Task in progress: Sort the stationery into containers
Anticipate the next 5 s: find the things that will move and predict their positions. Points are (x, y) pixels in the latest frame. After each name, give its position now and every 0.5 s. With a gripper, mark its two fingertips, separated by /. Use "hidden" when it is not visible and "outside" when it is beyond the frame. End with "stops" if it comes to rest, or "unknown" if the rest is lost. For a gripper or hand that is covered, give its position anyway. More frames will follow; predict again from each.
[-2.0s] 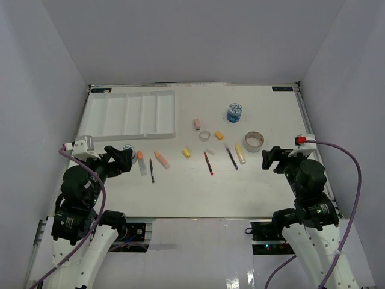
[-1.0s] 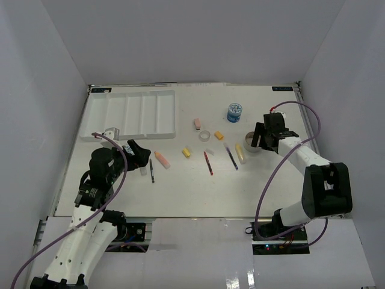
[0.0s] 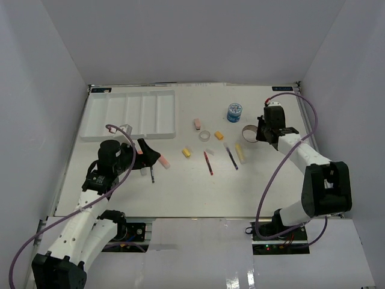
large tape roll: (251, 134) (212, 149) (202, 154) (200, 153) (199, 154) (198, 154) (183, 148) (120, 110) (95, 98) (94, 105) (95, 110)
robot's left gripper: (145, 156)/(160, 154) (173, 144)/(187, 142) (187, 153)/(198, 152) (186, 154)/(195, 153) (189, 154)/(192, 154) (187, 154)/(188, 154) (173, 150)/(174, 150) (112, 117)/(113, 116) (86, 104)/(86, 103) (89, 113)/(89, 112) (89, 117)/(89, 117)
robot's right gripper: (259, 135)/(260, 135) (220, 143)/(221, 143) (210, 148)/(210, 148) (208, 147)/(209, 147) (207, 149)/(208, 149) (198, 153)/(211, 148) (199, 148)/(218, 141) (212, 154)/(231, 147) (210, 161)/(227, 152) (208, 164)/(225, 154) (208, 165)/(224, 156)

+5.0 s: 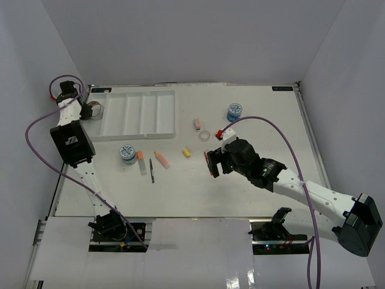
small clear tape roll: (205, 135) (205, 135) (205, 135) (205, 135) (205, 135) (205, 135) (200, 136) (164, 127) (92, 129) (89, 129) (92, 130)
robot's left gripper: (89, 117)/(89, 117) (89, 119)/(92, 114) (100, 104)/(109, 94) (183, 126)/(196, 124) (193, 135)/(203, 134) (196, 135)/(203, 134) (199, 135)/(200, 135) (153, 123)/(154, 123) (86, 133)/(87, 132) (86, 133)/(87, 132) (85, 133)/(90, 128)
robot's right gripper: (208, 165)/(225, 156) (207, 166)/(223, 156) (211, 163)/(228, 153) (222, 164)/(240, 156) (224, 166)/(242, 158) (224, 166)/(242, 159) (224, 166)/(242, 159) (224, 167)/(242, 159) (220, 171)/(237, 162) (220, 174)/(236, 164) (219, 174)/(235, 165)

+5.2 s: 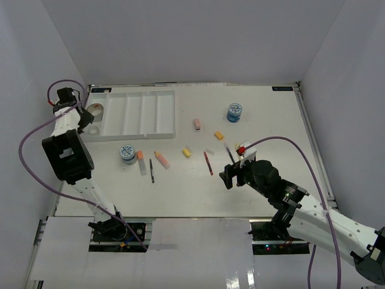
blue jar with patterned lid: (128, 154) (128, 154) (128, 154) (124, 141) (118, 125) (104, 105) (111, 107) (114, 107) stops
robot's left gripper: (83, 131)/(90, 122) (109, 139)/(125, 128) (119, 155)/(136, 146) (120, 158)/(135, 151) (117, 148)/(130, 141) (97, 108)/(109, 100) (104, 107)/(115, 101) (108, 109)/(119, 103) (105, 107)/(120, 99) (114, 125)/(129, 115) (126, 149)/(143, 142)
robot's right gripper: (220, 174)/(236, 164) (220, 172)/(237, 163) (221, 173)/(237, 164) (221, 173)/(238, 164) (222, 173)/(238, 163) (219, 173)/(235, 162) (215, 176)/(231, 165) (214, 177)/(230, 167) (213, 165)/(230, 156) (231, 126)/(250, 124) (228, 112)/(245, 111)

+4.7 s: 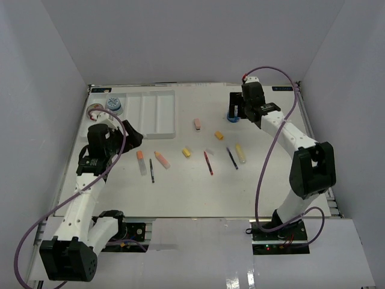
blue jar with patterned lid: (234, 113) (234, 113) (234, 113) (210, 132) (185, 156) (182, 168) (181, 168) (181, 168) (181, 168) (181, 168) (178, 166)
robot's left gripper: (124, 142)/(141, 135) (127, 149)/(143, 143) (127, 150)/(143, 143) (127, 150)/(143, 143) (127, 150)/(144, 144) (128, 148)/(145, 143) (144, 149)/(161, 148) (167, 160)/(185, 164) (171, 165)/(189, 170) (173, 164)/(188, 168) (172, 164)/(186, 166)
robot's right gripper: (232, 112)/(251, 112) (228, 114)/(244, 112) (228, 111)/(240, 109) (214, 117)/(226, 111) (180, 163)/(188, 151) (174, 174)/(183, 159) (191, 154)/(206, 140) (227, 157)/(247, 149) (230, 159)/(250, 152) stops

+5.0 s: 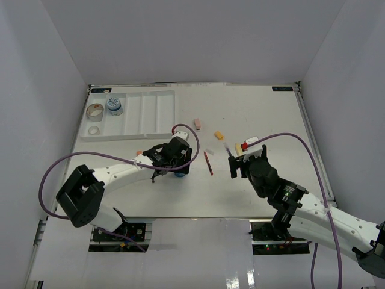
blue jar with patterned lid: (180, 167) (156, 153) (132, 138) (112, 125) stops
robot's left gripper: (172, 164)/(187, 167) (159, 154)/(174, 154) (110, 120)/(124, 113) (104, 130)/(116, 122) (105, 126)/(117, 118) (102, 117)/(118, 106) (127, 140)/(144, 134) (142, 144)/(160, 139) (178, 125)/(195, 122) (186, 122)/(200, 121) (194, 123)/(198, 123)
robot's right gripper: (230, 160)/(250, 153) (230, 160)/(250, 152) (230, 159)/(250, 152) (229, 161)/(249, 153) (228, 162)/(248, 154) (226, 164)/(244, 155) (217, 162)/(235, 154) (217, 159)/(236, 152) (223, 165)/(242, 158) stops

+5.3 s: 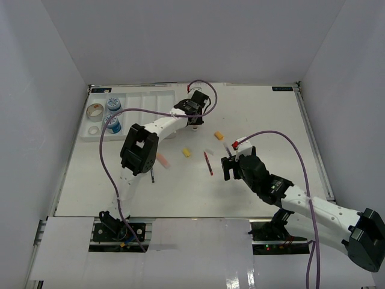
pink eraser: (195, 123) hidden (131, 111) stops
blue pen: (231, 156) (231, 156) (231, 156) (231, 156) (231, 156) hidden hidden (231, 156) (229, 155) (221, 151) (212, 147)
robot's left gripper: (192, 121)/(196, 121) (130, 95)/(135, 94) (127, 109)/(131, 109) (128, 112)/(136, 112) (120, 98)/(138, 95) (115, 104)/(133, 99) (130, 139)/(146, 135) (133, 139)/(149, 134) (138, 140)/(152, 136) (172, 150)/(186, 146) (197, 149)/(210, 146)
robot's right gripper: (223, 165)/(241, 158) (222, 167)/(240, 159) (222, 168)/(239, 160) (222, 169)/(239, 161) (219, 166)/(237, 158) (216, 165)/(234, 157) (228, 164)/(239, 161) (231, 164)/(237, 162) (232, 163)/(233, 163) (219, 159)/(220, 158) (213, 156)/(214, 156)

